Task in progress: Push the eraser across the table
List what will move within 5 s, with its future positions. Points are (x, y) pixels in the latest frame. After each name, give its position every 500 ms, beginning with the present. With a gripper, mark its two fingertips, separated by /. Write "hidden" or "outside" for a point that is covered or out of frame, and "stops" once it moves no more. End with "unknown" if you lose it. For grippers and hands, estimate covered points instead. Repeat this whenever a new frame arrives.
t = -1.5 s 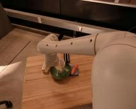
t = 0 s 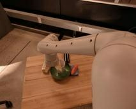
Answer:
robot's right gripper: (47, 72)/(61, 71) (48, 72)/(60, 71) (53, 72)/(56, 71) (64, 65)/(65, 65) (68, 64)/(69, 64) (71, 63)/(72, 63) (79, 60)/(80, 59) (77, 59)/(77, 59) (73, 59)/(74, 59) (73, 59)/(73, 59) (69, 62)/(70, 62)

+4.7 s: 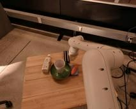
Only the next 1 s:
robot's right gripper: (71, 60)/(72, 60) (68, 62)/(69, 62) (67, 62)/(67, 61)

